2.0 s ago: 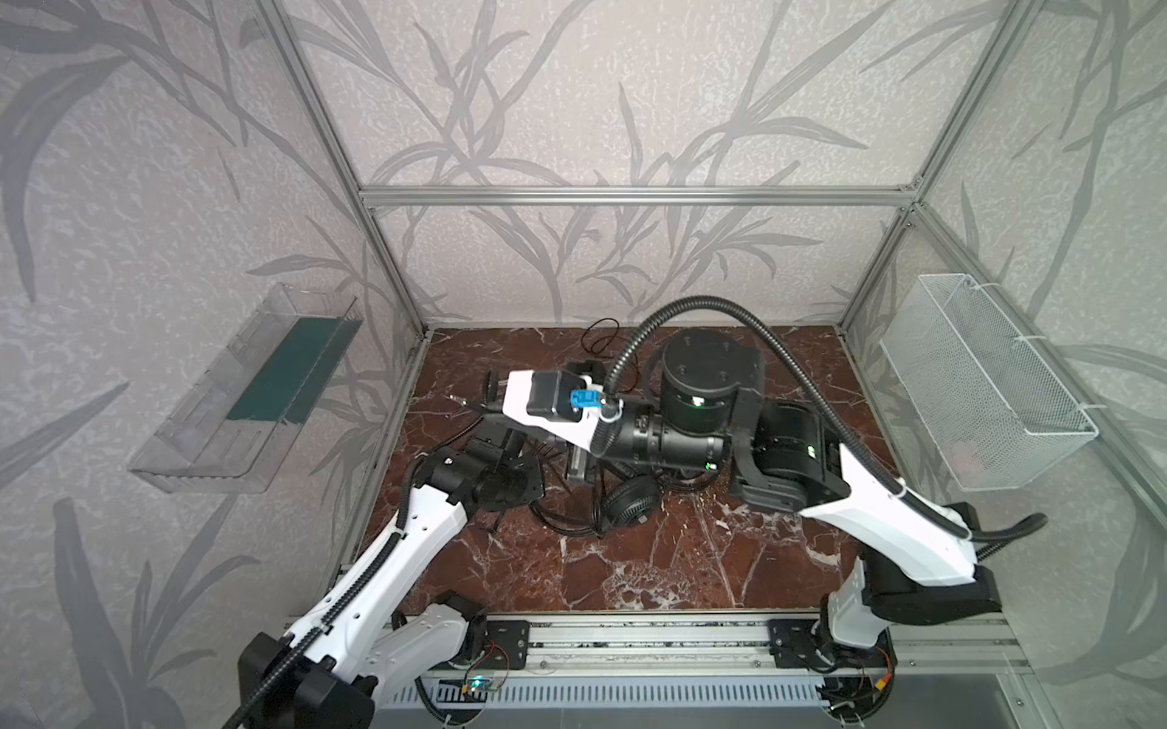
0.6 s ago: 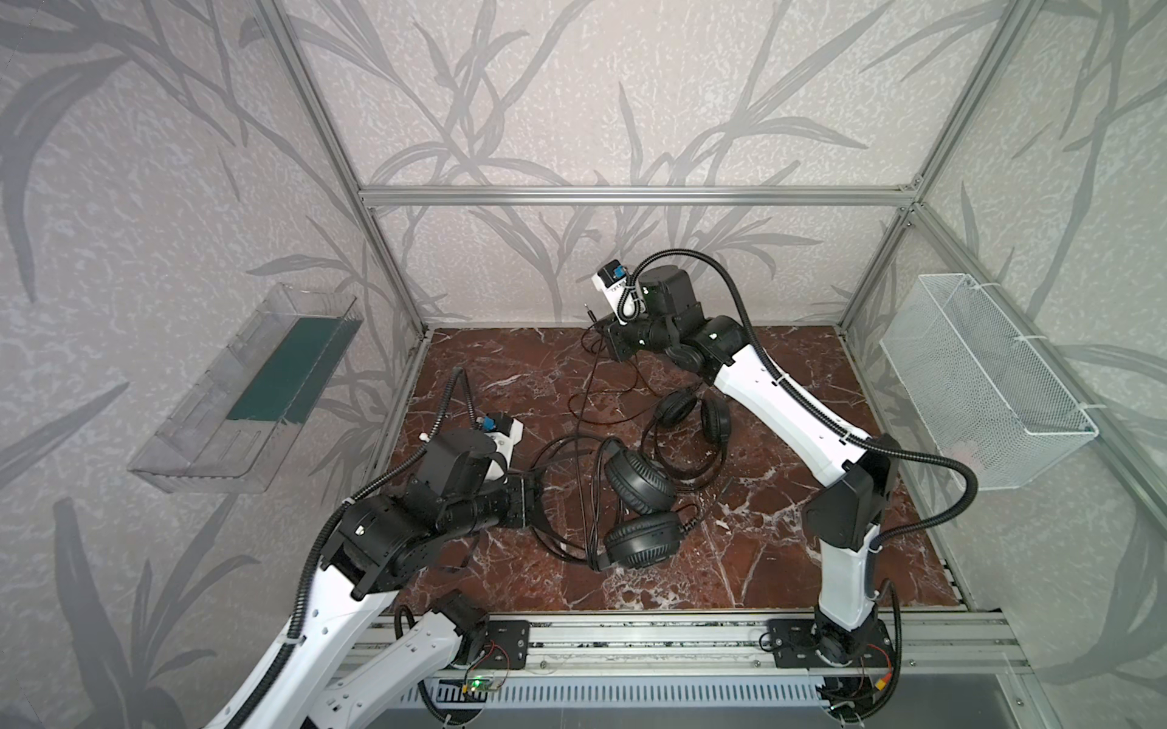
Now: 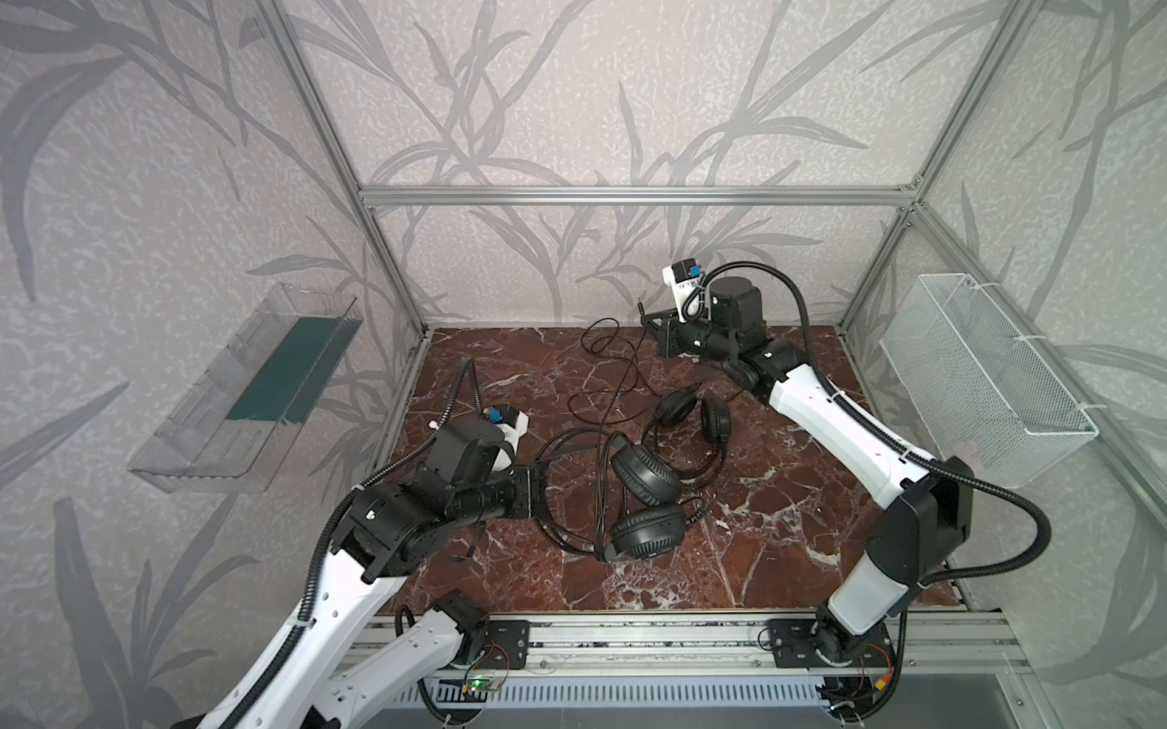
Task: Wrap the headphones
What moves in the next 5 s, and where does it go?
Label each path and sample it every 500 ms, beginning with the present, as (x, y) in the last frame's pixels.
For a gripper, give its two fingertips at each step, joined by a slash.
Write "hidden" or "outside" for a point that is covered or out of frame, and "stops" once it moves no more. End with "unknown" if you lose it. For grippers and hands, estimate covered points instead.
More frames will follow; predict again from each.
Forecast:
black headphones with wound cable: (611, 494) (609, 479) (613, 465) (620, 443) (620, 429) (618, 416) (622, 419) (624, 422) (622, 423) (608, 424) (597, 428)
left gripper: (545, 496)/(545, 485) (541, 485)/(541, 474) (544, 471)/(543, 460) (553, 451)/(551, 440) (551, 440)/(549, 429) (542, 428)/(540, 417) (545, 428)/(543, 417) (547, 429)/(545, 418) (547, 430)/(545, 419) (535, 431)/(533, 420) (529, 437)/(527, 426)
right gripper: (644, 324)/(645, 319) (648, 346)/(650, 339) (651, 389)/(652, 382) (667, 414)/(667, 406) (675, 427)/(675, 420) (680, 439)/(680, 432) (679, 449)/(681, 443) (675, 456)/(679, 451) (665, 462)/(669, 457) (627, 484)/(630, 479) (598, 504)/(601, 498)

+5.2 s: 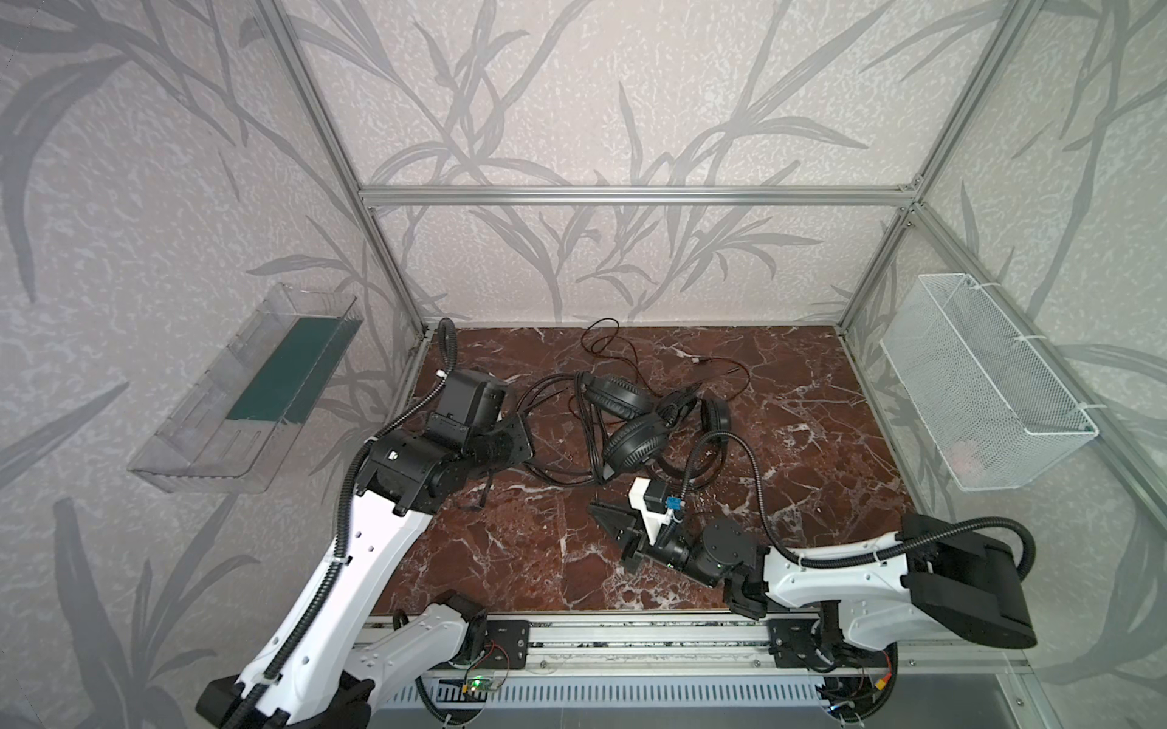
black headphones with wound cable: (594, 430) (591, 437) (582, 475) (573, 499) (568, 507) stops
left gripper: (529, 441)/(527, 430) (532, 452)/(529, 441) (529, 487)/(527, 476) (524, 508)/(524, 498) (523, 517)/(523, 506) (522, 520)/(523, 506) (522, 525)/(531, 496) (512, 506)/(530, 477) (500, 489)/(520, 465) (497, 496)/(516, 471) (517, 491)/(538, 463)
right gripper: (591, 510)/(593, 505) (594, 514)/(596, 508) (591, 537)/(595, 531) (585, 551)/(589, 546) (583, 556)/(587, 550) (582, 559)/(588, 552) (583, 572)/(591, 560) (600, 554)/(619, 533) (672, 503)/(694, 487) (739, 505)/(763, 491) (734, 518)/(758, 506)

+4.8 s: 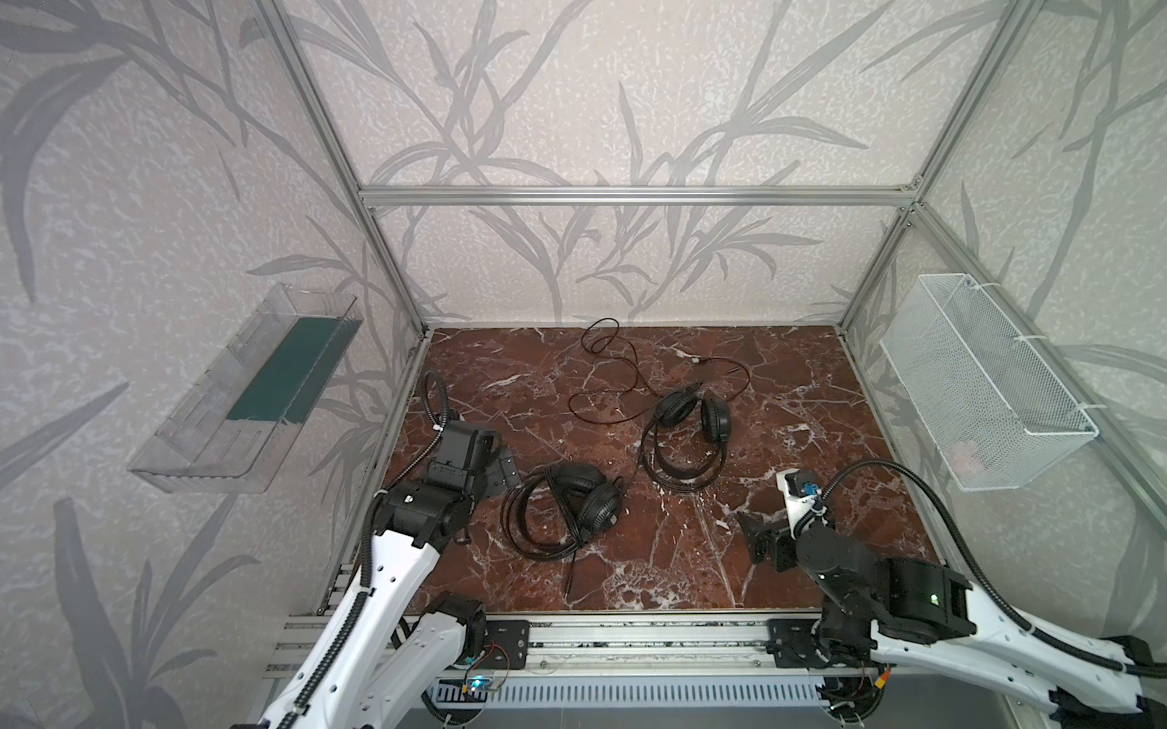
left gripper: (500, 498)/(520, 472) (543, 481)/(565, 450) (595, 473)/(623, 446) (639, 469)/(672, 447) (651, 479)/(686, 465) (652, 487)/(687, 475) (655, 491)/(686, 482) (660, 493)/(683, 483) (664, 492)/(679, 481) (665, 487)/(675, 477) (664, 476)/(673, 467)
right gripper: (735, 518)/(759, 505) (733, 519)/(757, 507) (743, 514)/(767, 502) (753, 510)/(776, 497) (759, 508)/(782, 496) stops

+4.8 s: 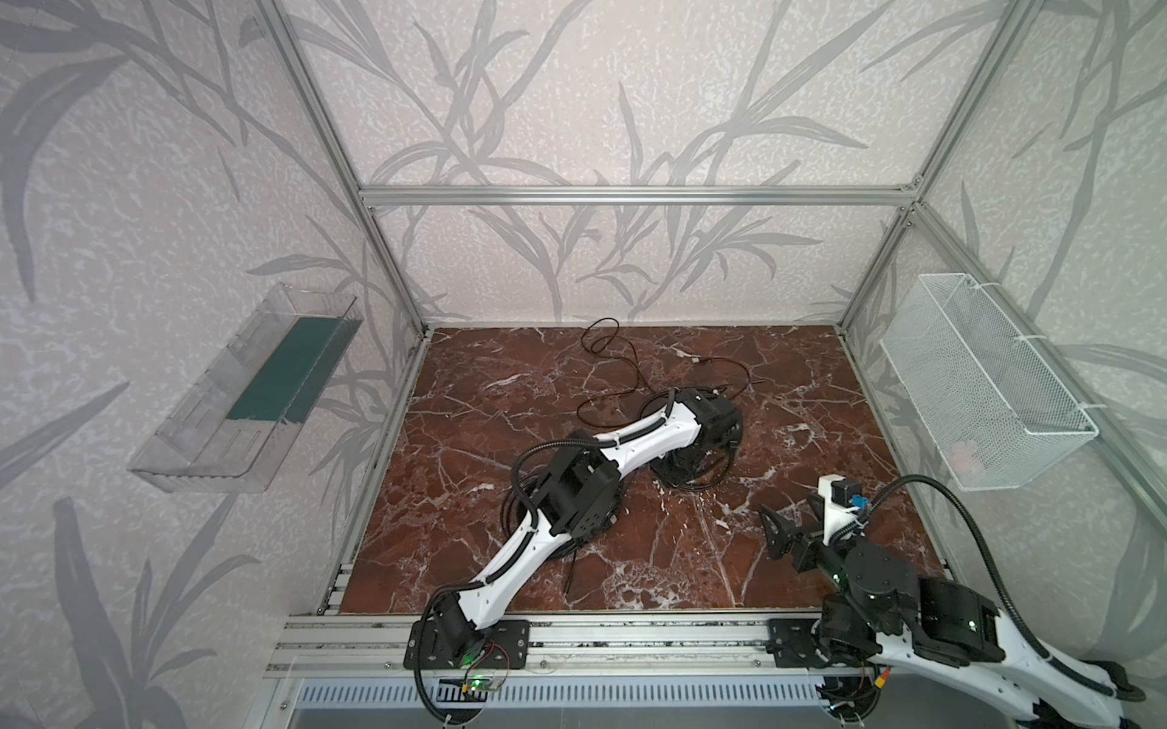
black headset with long cable: (693, 439) (705, 432) (717, 424) (684, 429) (621, 444) (580, 465) (571, 496) (569, 509) (573, 510) (574, 514) (567, 496)
left gripper: (664, 483)/(673, 474) (664, 466)/(673, 457) (665, 450)/(673, 440) (626, 445)/(632, 435) (559, 448)/(563, 438) (514, 457)/(517, 447) (501, 476)/(504, 465) (497, 482)/(501, 471) (500, 481)/(503, 470) (503, 485)/(507, 474) (505, 474)/(509, 463)
right gripper: (760, 508)/(784, 496) (769, 505)/(801, 493) (777, 502)/(818, 490) (766, 492)/(811, 470) (742, 477)/(790, 439) (710, 474)/(749, 429) (665, 490)/(680, 448) (639, 488)/(645, 456) (625, 474)/(631, 456) (642, 425)/(647, 417) (697, 399)/(704, 394)

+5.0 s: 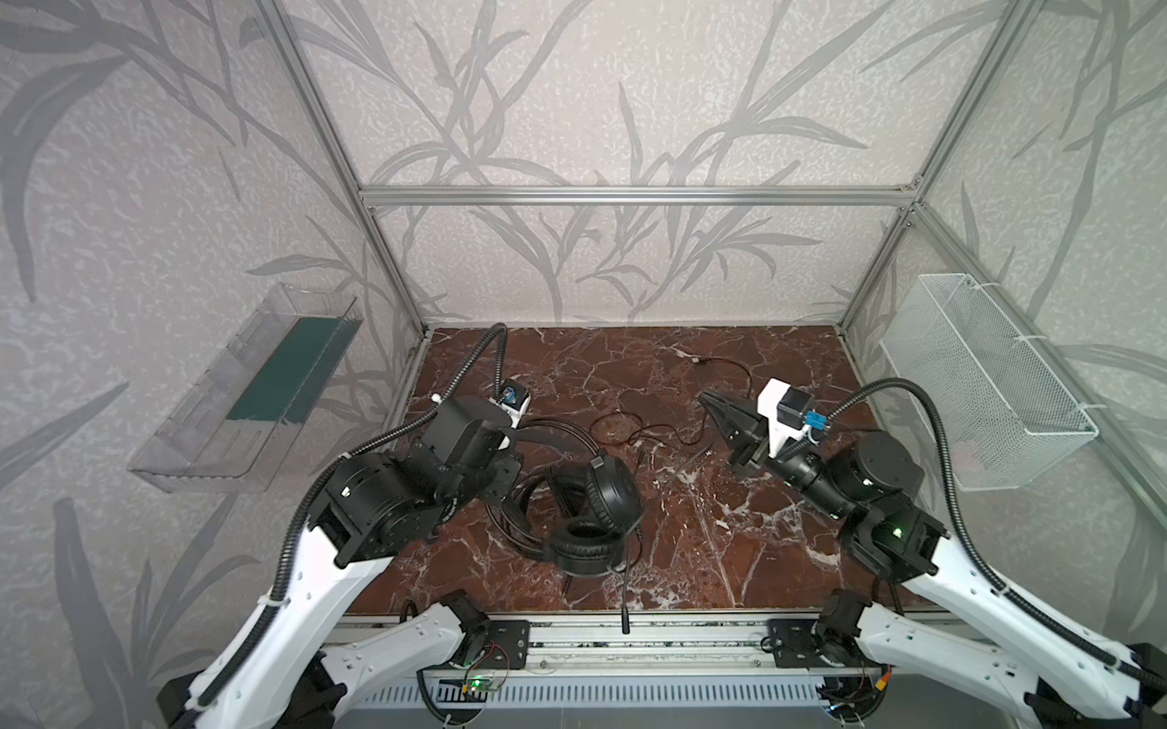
black headset with long cable: (567, 496) (556, 468) (548, 444) (553, 434) (551, 427) (547, 420) (541, 417) (534, 417) (527, 417) (515, 417) (529, 416)
left gripper: (505, 474)/(509, 463) (494, 459)/(496, 448) (485, 445)/(485, 435) (487, 440)/(485, 429) (486, 437)/(484, 426) (484, 435)/(482, 424) (480, 435)/(478, 424) (474, 436)/(472, 425) (468, 437)/(466, 426) (460, 437)/(458, 426) (471, 434)/(470, 423)
right gripper: (697, 399)/(704, 394) (702, 446)/(710, 440) (708, 485)/(717, 479) (721, 494)/(730, 485) (713, 511)/(726, 496) (699, 530)/(718, 507) (690, 538)/(710, 513) (685, 540)/(703, 513) (679, 541)/(696, 514) (700, 565)/(698, 542) (693, 523)/(713, 494)

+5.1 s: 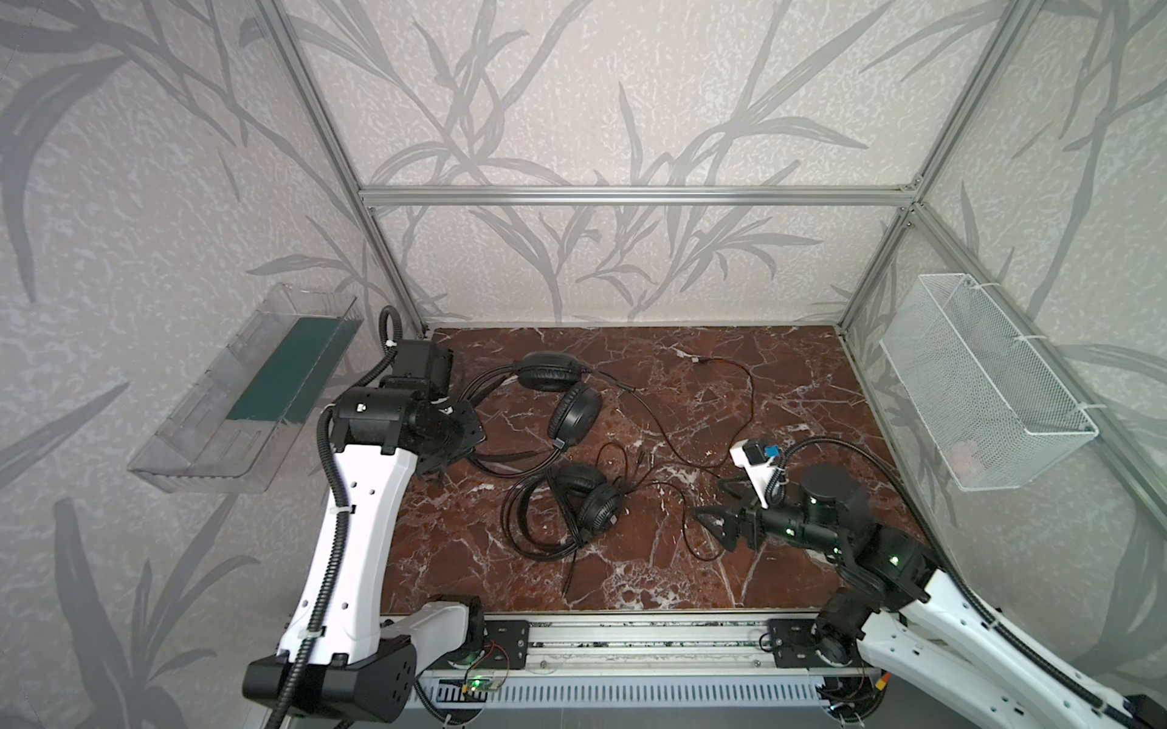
right gripper: (691, 514)/(717, 483) (700, 511)/(724, 485) (709, 507)/(731, 487) (716, 506)/(738, 491) (707, 539)/(727, 516) (684, 594)/(694, 557) (652, 613)/(663, 579) (613, 614)/(625, 592) (607, 592)/(616, 580) (611, 576)/(618, 567) (617, 584)/(624, 577)

